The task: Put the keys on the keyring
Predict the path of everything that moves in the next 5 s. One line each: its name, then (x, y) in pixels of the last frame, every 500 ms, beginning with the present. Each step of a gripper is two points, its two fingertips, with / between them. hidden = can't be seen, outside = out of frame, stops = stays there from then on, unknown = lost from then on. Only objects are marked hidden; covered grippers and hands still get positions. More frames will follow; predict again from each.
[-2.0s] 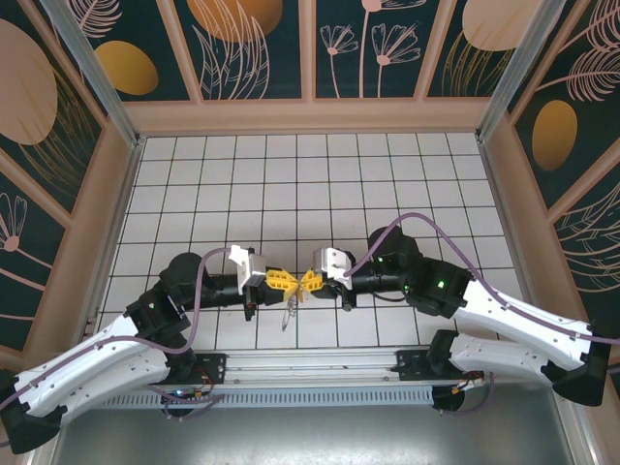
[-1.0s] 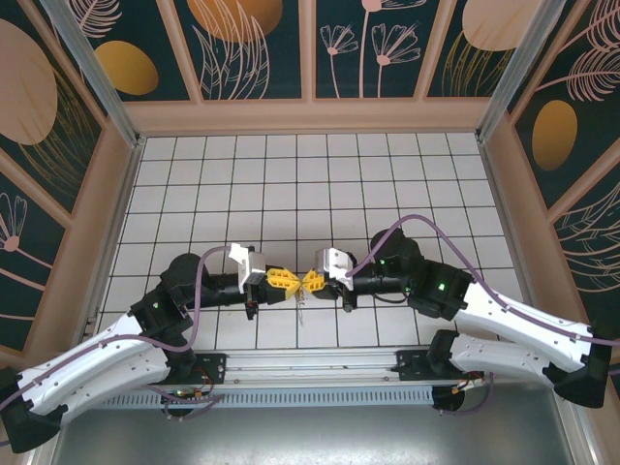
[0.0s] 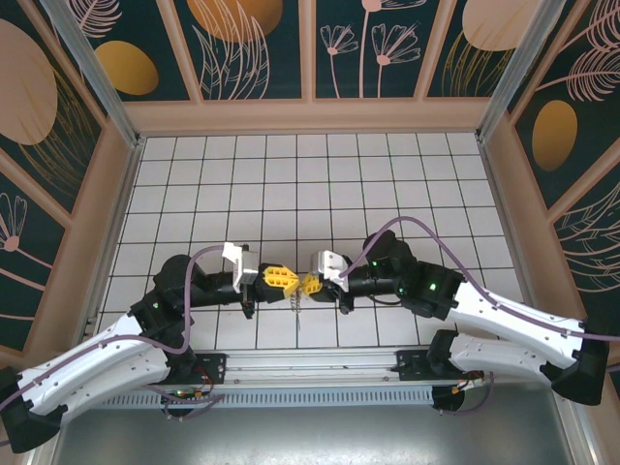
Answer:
key with yellow tag: (299, 293) (296, 301) (299, 304) stops
robot's left gripper: (299, 280)/(299, 280) (297, 287)/(297, 287) (299, 293)/(299, 293) (300, 295)/(300, 295) stops
robot's right gripper: (302, 288)/(302, 288) (317, 303)/(317, 285) (311, 311)/(309, 292) (305, 306)/(303, 293) (301, 300)/(301, 300) (302, 297)/(302, 297) (302, 296)/(302, 296) (304, 302)/(302, 289) (301, 306)/(298, 291) (300, 305)/(299, 294) (298, 303)/(297, 299)

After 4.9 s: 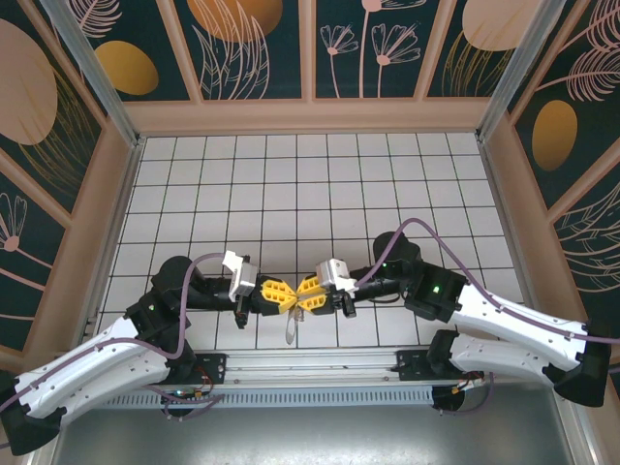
robot's right gripper: (299, 303)/(297, 295) (298, 301)/(298, 301) (303, 294)/(303, 294) (303, 300)/(302, 291) (300, 306)/(297, 293) (298, 301)/(298, 301) (300, 294)/(300, 294) (297, 286)/(297, 286) (308, 299)/(306, 282) (299, 304)/(298, 294) (297, 303)/(296, 295)

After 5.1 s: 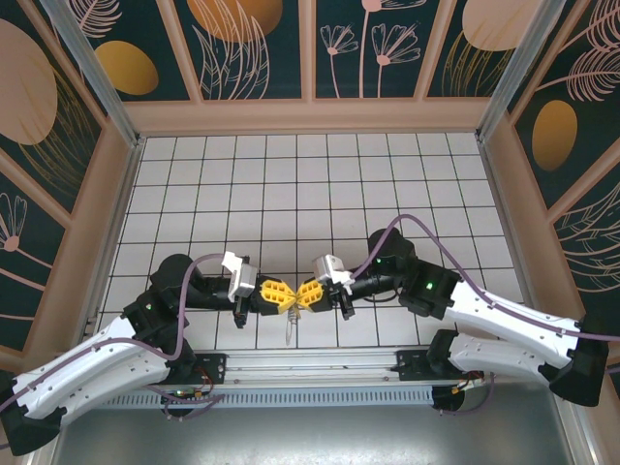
metal keyring holder: (290, 321) (290, 320) (287, 319) (287, 318) (291, 321) (291, 319) (290, 316) (291, 306) (300, 306) (306, 311) (307, 312)
key with yellow tag: (296, 306) (296, 305) (295, 306) (294, 304) (295, 307) (295, 306) (297, 301) (300, 291) (327, 290) (345, 291) (345, 290)
robot's left gripper: (296, 298)/(296, 298) (296, 298)/(296, 298) (296, 298)/(296, 298) (294, 296)/(294, 296) (293, 297)/(293, 297) (294, 296)/(294, 296) (296, 294)/(296, 294) (296, 280)/(296, 280) (295, 266)/(299, 276) (282, 251)/(292, 261) (272, 250)/(300, 268)
robot's right gripper: (297, 301)/(297, 300) (297, 302)/(297, 302) (294, 302)/(294, 302) (298, 297)/(298, 297) (302, 301)/(299, 288) (303, 303)/(299, 290) (298, 299)/(298, 299) (305, 279)/(305, 279) (303, 258)/(303, 258) (310, 231)/(311, 231) (341, 245)/(366, 231)

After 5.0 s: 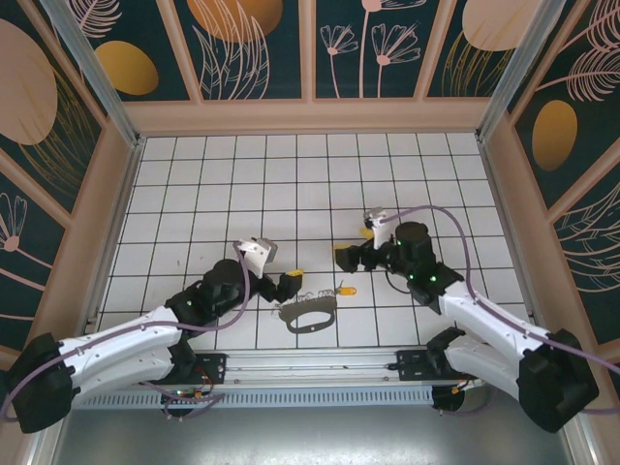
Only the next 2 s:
robot's left gripper: (273, 251)/(300, 269) (193, 229)/(229, 225) (154, 225)/(190, 213) (157, 222)/(191, 212) (157, 216)/(191, 207)
robot's right gripper: (339, 246)/(365, 231) (391, 213)/(425, 212) (409, 213)/(442, 214) (419, 208)/(452, 212) (419, 207)/(453, 212)

